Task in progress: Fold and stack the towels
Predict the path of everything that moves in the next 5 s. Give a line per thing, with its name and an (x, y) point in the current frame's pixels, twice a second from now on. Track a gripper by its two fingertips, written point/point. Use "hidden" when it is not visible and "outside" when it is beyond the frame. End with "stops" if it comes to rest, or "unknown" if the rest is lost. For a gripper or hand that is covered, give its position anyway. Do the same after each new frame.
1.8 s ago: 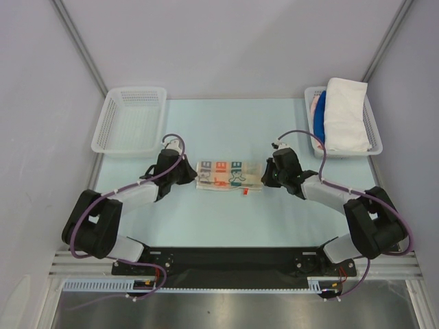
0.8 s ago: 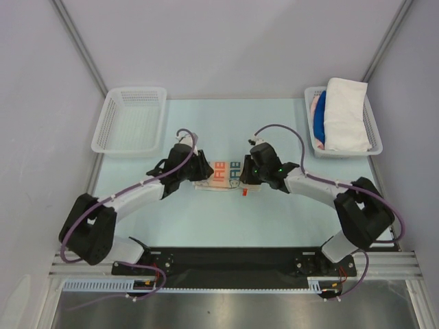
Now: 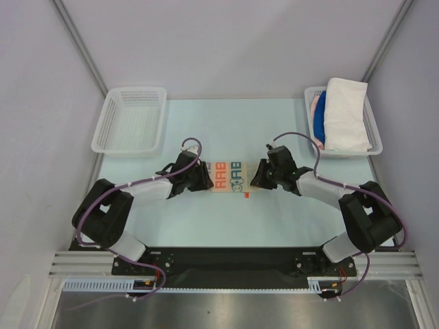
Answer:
robot's left gripper: (206, 185)/(212, 184) (209, 175)/(215, 174) (207, 187)/(210, 186) (207, 186)/(210, 186) (204, 181)/(207, 181) (201, 181)/(204, 180) (198, 181)/(206, 179) (190, 177)/(201, 174) (196, 177)/(206, 174) stops
robot's right gripper: (251, 184)/(253, 184) (222, 163)/(224, 163) (234, 166)/(236, 167) (231, 165)/(232, 166) (235, 188)/(237, 189) (261, 185)/(262, 187) (268, 176)/(273, 179) (243, 169)/(248, 170) (220, 173)/(223, 173) (220, 181)/(224, 181) (220, 177)/(224, 177)

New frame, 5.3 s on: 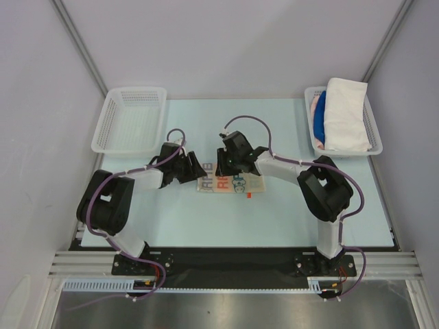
cream towel with coloured letters: (231, 178) (231, 178) (231, 178) (232, 178) (230, 178) (226, 180) (219, 185) (211, 193) (207, 196) stops
robot's left gripper: (196, 178)/(205, 174) (195, 178)/(206, 174) (196, 177)/(206, 173) (199, 175)/(205, 173) (201, 177)/(201, 177) (195, 182)/(196, 182) (191, 174)/(193, 174) (196, 163)/(203, 162) (190, 159)/(203, 157) (182, 173)/(196, 170) (182, 191)/(198, 187)
robot's right gripper: (217, 174)/(221, 174) (218, 175)/(222, 174) (210, 182)/(214, 181) (212, 185)/(217, 184) (221, 168)/(233, 165) (231, 154)/(244, 152) (240, 174)/(251, 172) (231, 203)/(241, 201) (218, 212)/(226, 210) (227, 183)/(238, 184) (219, 179)/(230, 179)

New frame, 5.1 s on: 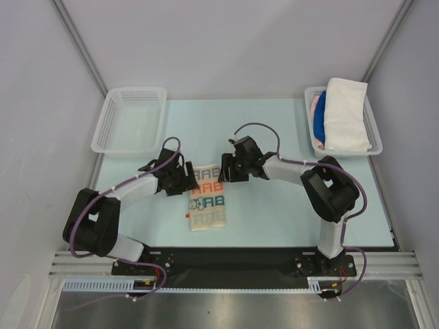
cream towel with coloured letters: (206, 197) (206, 197) (206, 197) (206, 198) (206, 200) (206, 200) (205, 200) (204, 200) (190, 181) (176, 167) (167, 172)
robot's left gripper: (182, 192)/(198, 187) (186, 191)/(200, 186) (178, 170)/(196, 166) (177, 150)/(196, 153) (182, 163)/(200, 165) (185, 177)/(201, 175) (197, 173)/(203, 172) (197, 173)/(197, 173) (180, 157)/(180, 157) (164, 125)/(164, 125) (153, 144)/(153, 144)
robot's right gripper: (219, 181)/(230, 181) (219, 178)/(230, 177) (212, 167)/(222, 167) (211, 168)/(215, 167) (214, 170)/(215, 170) (213, 170)/(214, 170) (213, 170)/(214, 170) (211, 169)/(216, 168) (211, 163)/(221, 161) (215, 171)/(225, 169) (212, 174)/(222, 172)

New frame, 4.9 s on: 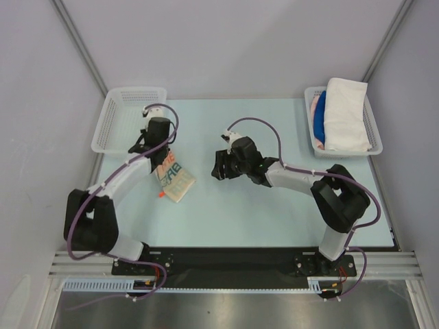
cream towel with coloured letters: (169, 171) (156, 167) (140, 145) (139, 136) (141, 125) stops
robot's left gripper: (155, 144)/(155, 144) (134, 141)/(134, 141) (125, 115)/(125, 115) (130, 106)/(130, 106) (132, 95)/(134, 94) (120, 86)/(134, 84) (150, 83)/(165, 80) (199, 127)/(215, 128) (189, 154)/(210, 160) (192, 165)/(211, 174) (194, 165)/(212, 174)
robot's right gripper: (212, 174)/(223, 171) (210, 177)/(220, 174) (210, 184)/(220, 180) (208, 189)/(218, 185) (207, 190)/(217, 185) (209, 188)/(218, 184) (214, 178)/(224, 175) (253, 135)/(267, 136) (316, 106)/(329, 114) (334, 124)/(340, 128) (342, 98)/(342, 98)

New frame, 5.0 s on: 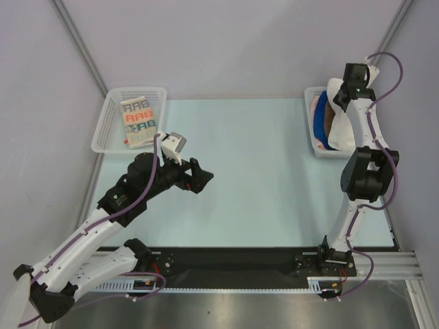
plain white towel: (350, 110) (267, 91) (268, 163) stops
robot's left gripper: (194, 165)/(212, 174) (185, 158)/(206, 166) (180, 156)/(202, 161) (202, 182)/(220, 182) (210, 181)/(227, 180) (211, 181)/(227, 180) (221, 189)/(238, 189) (227, 190)/(241, 190) (223, 187)/(239, 185) (215, 188)/(233, 186) (212, 188)/(230, 185)
robot's right gripper: (343, 103)/(343, 103) (290, 61)/(290, 61) (275, 128)/(279, 128) (261, 158)/(265, 158) (253, 183)/(257, 182) (261, 185)/(268, 184) (266, 186)/(266, 186) (248, 153)/(248, 153) (257, 179)/(257, 179) (264, 187)/(265, 187) (264, 190)/(269, 188)

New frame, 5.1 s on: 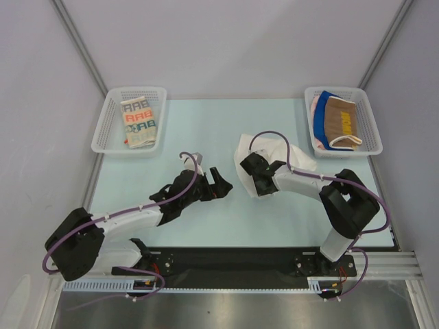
robot's left gripper: (213, 188)/(231, 185) (218, 192)/(235, 189) (218, 191)/(230, 189) (233, 192)/(241, 190) (231, 198)/(240, 196) (237, 196)/(242, 195) (237, 192)/(237, 192) (220, 184)/(220, 184) (225, 193)/(230, 194) (223, 191)/(231, 191) (227, 190)/(235, 190)
robot's right gripper: (264, 191)/(269, 190) (264, 193)/(264, 193) (242, 175)/(242, 175) (282, 152)/(282, 152) (284, 158)/(284, 158) (285, 158)/(285, 158) (286, 158)/(286, 158) (271, 166)/(271, 166) (253, 179)/(253, 179) (247, 189)/(247, 189) (239, 191)/(242, 191)

